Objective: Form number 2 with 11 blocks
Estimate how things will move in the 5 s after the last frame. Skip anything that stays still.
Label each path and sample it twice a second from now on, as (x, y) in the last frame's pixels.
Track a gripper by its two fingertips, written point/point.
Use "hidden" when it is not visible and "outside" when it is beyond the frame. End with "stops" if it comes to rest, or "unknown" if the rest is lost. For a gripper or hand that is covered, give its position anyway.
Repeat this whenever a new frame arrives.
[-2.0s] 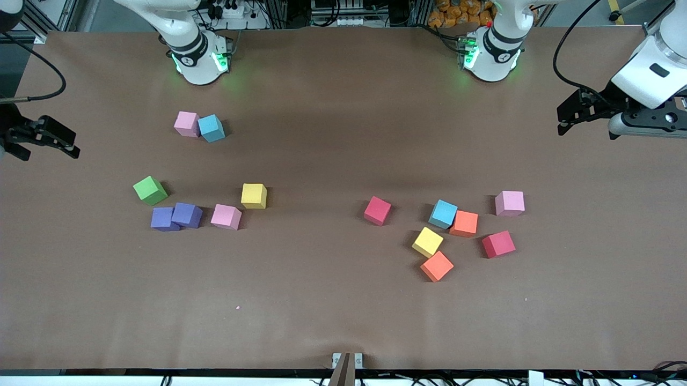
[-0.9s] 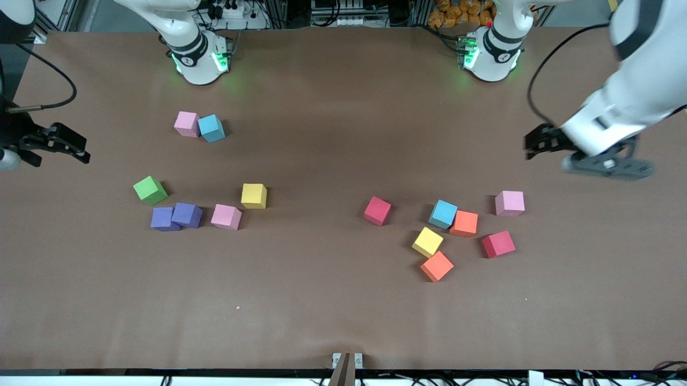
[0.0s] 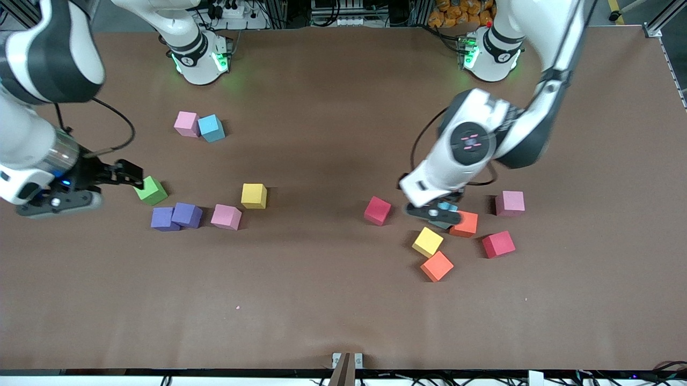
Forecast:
crimson block: (378, 210) (378, 210) (378, 210) (378, 210) (378, 210) (378, 210) (379, 205) (383, 191) (374, 147) (364, 119) (353, 113)
robot's left gripper: (406, 192)/(439, 199) (373, 193)/(403, 204) (366, 199)/(393, 211) (363, 204)/(390, 215) (364, 204)/(390, 215) (364, 207)/(388, 217) (366, 210)/(382, 215) (368, 192)/(384, 191) (368, 141)/(384, 139) (350, 124)/(365, 121) (341, 112)/(356, 109)
robot's right gripper: (103, 194)/(143, 187) (142, 219)/(178, 207) (214, 208)/(244, 190) (248, 212)/(267, 188) (249, 213)/(258, 186) (240, 212)/(244, 185) (244, 212)/(246, 185) (247, 209)/(249, 182) (251, 205)/(252, 179) (252, 206)/(253, 181) (254, 205)/(254, 187)

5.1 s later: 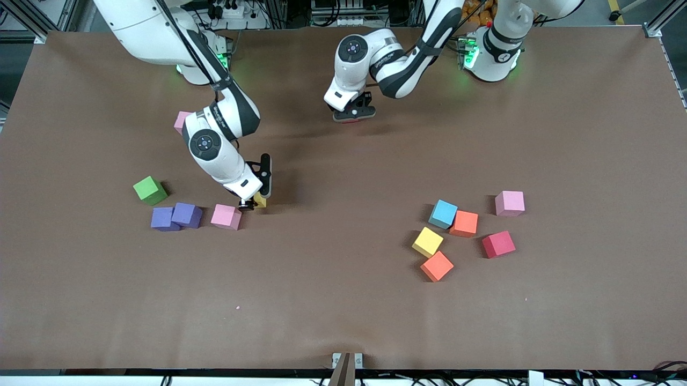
yellow block: (254, 196) (253, 192) (259, 182) (265, 171) (277, 157) (299, 138) (316, 125) (323, 119) stops
robot's left gripper: (340, 113)/(355, 110) (340, 113)/(355, 113) (335, 112)/(358, 112) (326, 111)/(351, 109) (353, 135)/(379, 129) (417, 185)/(444, 174) (496, 215)/(523, 200) (504, 234)/(531, 220) (500, 240)/(527, 228) (496, 243)/(523, 232) (488, 246)/(515, 236)
robot's right gripper: (254, 205)/(254, 188) (249, 201)/(249, 185) (245, 193)/(246, 176) (258, 181)/(258, 163) (272, 166)/(271, 149) (297, 145)/(295, 128) (315, 131)/(314, 115) (322, 126)/(321, 111) stops

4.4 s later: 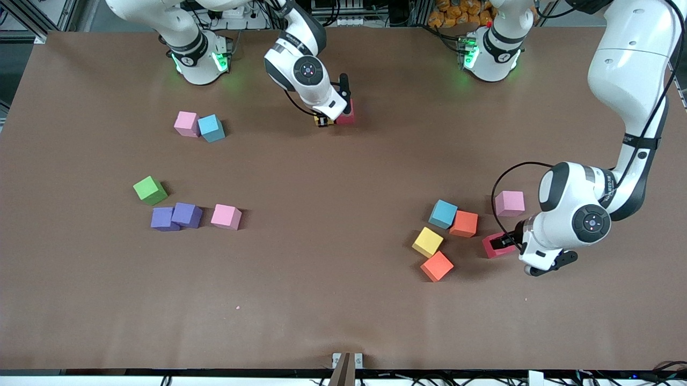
crimson block: (498, 244) (498, 244) (498, 244) (499, 246) (501, 250) (499, 245) (485, 229) (463, 208) (435, 187) (415, 166) (405, 150)
robot's left gripper: (496, 243)/(523, 231) (490, 247)/(516, 236) (488, 248)/(516, 239) (489, 247)/(513, 240) (492, 251)/(510, 245) (494, 248)/(513, 243) (485, 236)/(503, 228) (459, 218)/(472, 203) (429, 197)/(436, 178) (411, 174)/(413, 156) (402, 156)/(401, 139)
robot's right gripper: (324, 121)/(322, 106) (323, 121)/(322, 106) (323, 121)/(322, 106) (324, 122)/(322, 107) (324, 122)/(323, 107) (325, 123)/(324, 107) (325, 127)/(324, 102) (326, 124)/(325, 99) (324, 123)/(323, 98) (292, 143)/(296, 115) (237, 180)/(248, 151)

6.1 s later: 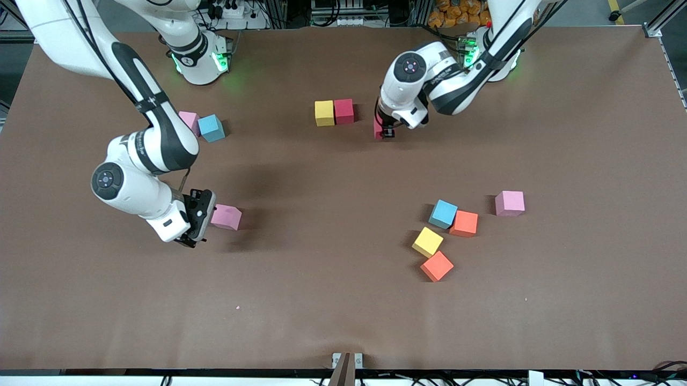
crimson block: (384, 127) (378, 122) (372, 118) (367, 114) (366, 114) (364, 112) stops
pink block: (225, 217) (225, 217) (225, 217) (225, 217) (225, 217) (225, 217) (226, 215) (228, 217) (236, 214) (247, 209) (259, 204)
robot's left gripper: (383, 135)/(382, 119) (376, 130)/(374, 114) (367, 120)/(366, 104) (366, 120)/(365, 104) (365, 122)/(365, 107) (362, 119)/(362, 104) (362, 119)/(361, 104) (361, 119)/(361, 104) (358, 120)/(357, 105) stops
robot's right gripper: (203, 239)/(213, 210) (219, 237)/(227, 208) (225, 233)/(231, 204) (221, 229)/(227, 201) (220, 227)/(226, 200) (223, 228)/(229, 201) (223, 224)/(227, 207) (222, 227)/(226, 210) (234, 221)/(239, 204) (238, 219)/(243, 202) (263, 207)/(270, 191)

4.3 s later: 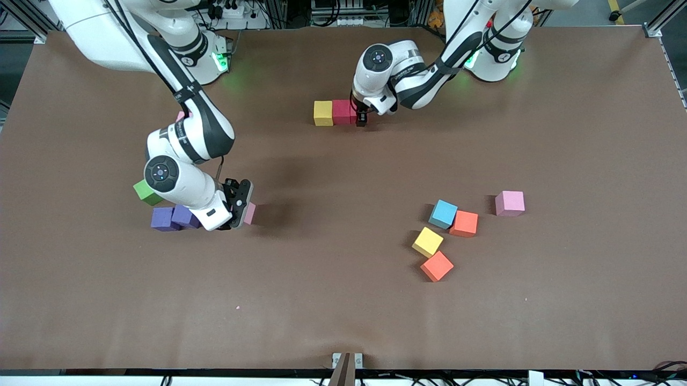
pink block: (242, 211) (253, 206) (265, 201) (277, 196) (277, 196) (278, 196) (291, 188) (320, 169) (334, 157) (348, 144) (356, 137)
robot's left gripper: (358, 122)/(358, 102) (359, 125)/(358, 101) (357, 123)/(357, 99) (358, 124)/(357, 100) (358, 125)/(358, 101) (354, 136)/(353, 111) (371, 162)/(372, 134) (415, 195)/(423, 167) (460, 202)/(481, 180) (514, 207)/(543, 193) (530, 198)/(563, 194)
robot's right gripper: (236, 220)/(241, 203) (249, 215)/(255, 197) (269, 203)/(277, 187) (270, 203)/(278, 186) (270, 203)/(278, 186) (270, 203)/(278, 186) (280, 195)/(290, 181) (320, 165)/(335, 156) (341, 145)/(358, 143) (345, 138)/(362, 137) (348, 136)/(364, 136)

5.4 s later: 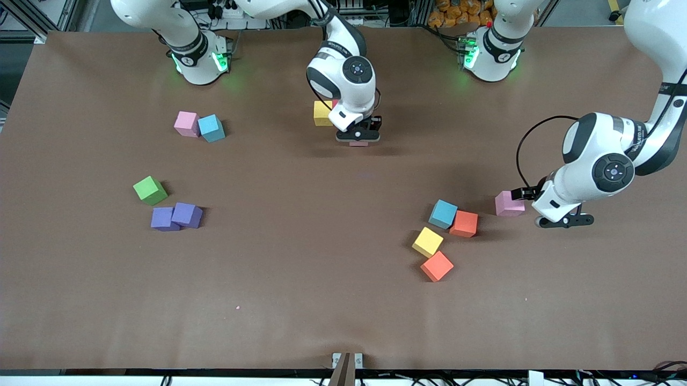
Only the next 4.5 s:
pink block: (510, 203) (510, 203) (510, 203) (510, 203) (510, 203) (513, 205) (518, 209) (520, 210) (506, 207) (491, 204)
robot's left gripper: (518, 198)/(549, 195) (509, 201)/(538, 198) (504, 205)/(532, 203) (499, 206)/(526, 204) (499, 206)/(526, 203) (503, 206)/(520, 205) (512, 212)/(528, 210) (516, 211)/(534, 209) (505, 209)/(523, 208) (466, 201)/(484, 199)

